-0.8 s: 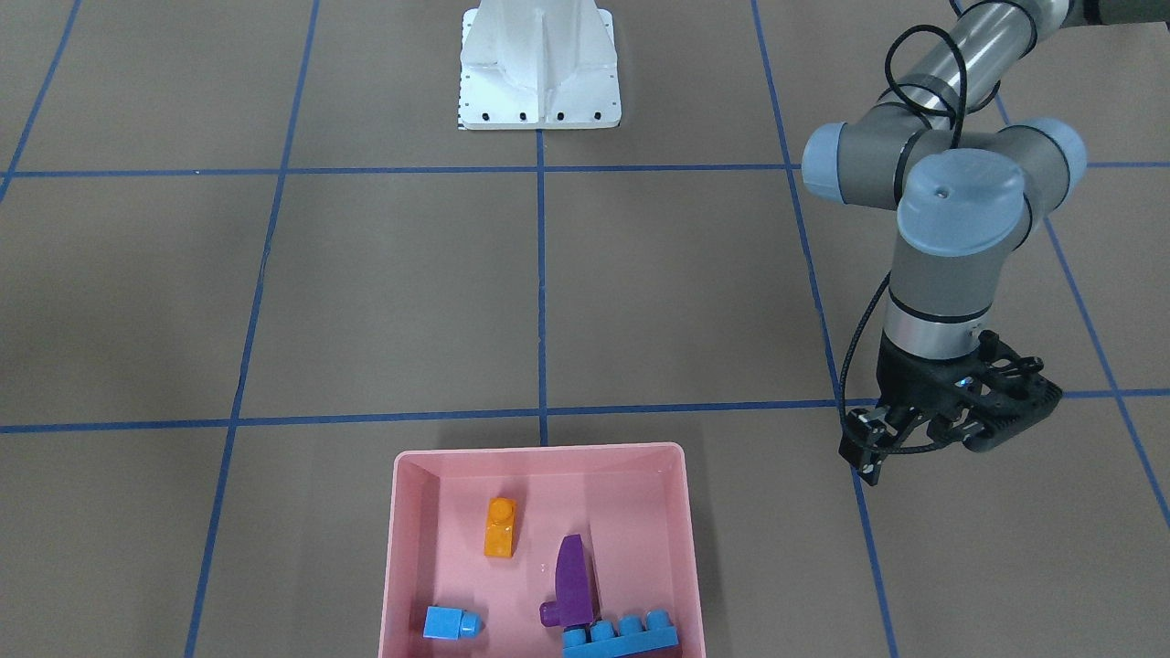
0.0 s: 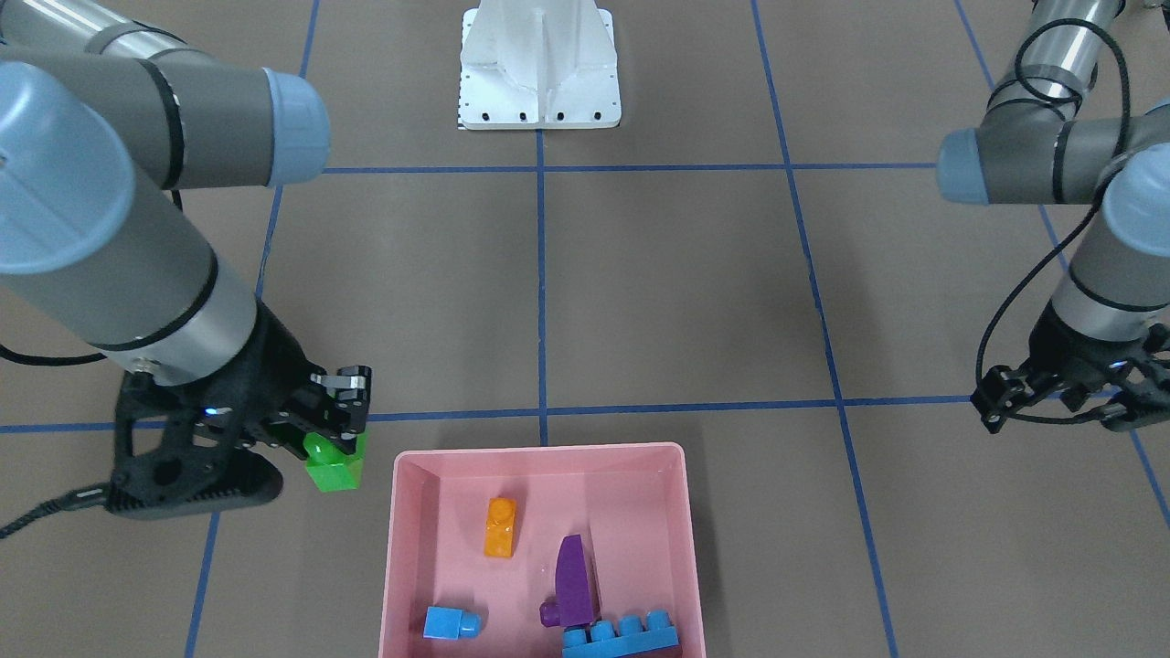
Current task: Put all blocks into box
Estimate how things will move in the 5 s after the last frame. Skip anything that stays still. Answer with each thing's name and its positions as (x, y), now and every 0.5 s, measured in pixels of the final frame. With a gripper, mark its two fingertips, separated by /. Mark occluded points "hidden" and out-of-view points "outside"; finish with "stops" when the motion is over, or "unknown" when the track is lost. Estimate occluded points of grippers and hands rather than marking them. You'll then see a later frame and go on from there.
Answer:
green block: (333, 462) (409, 513) (485, 563) (511, 593) (497, 598) stops
robot's left gripper: (1061, 410)/(987, 429) (1141, 362)/(1062, 369) (1160, 329)/(1081, 333) outside/(1093, 327) outside/(1139, 322) outside outside outside stops
robot's right gripper: (344, 442)/(306, 448) (435, 518)/(398, 526) (514, 562)/(481, 570) (569, 546)/(483, 565) (461, 533)/(346, 553) (149, 452)/(27, 483) outside outside outside outside outside

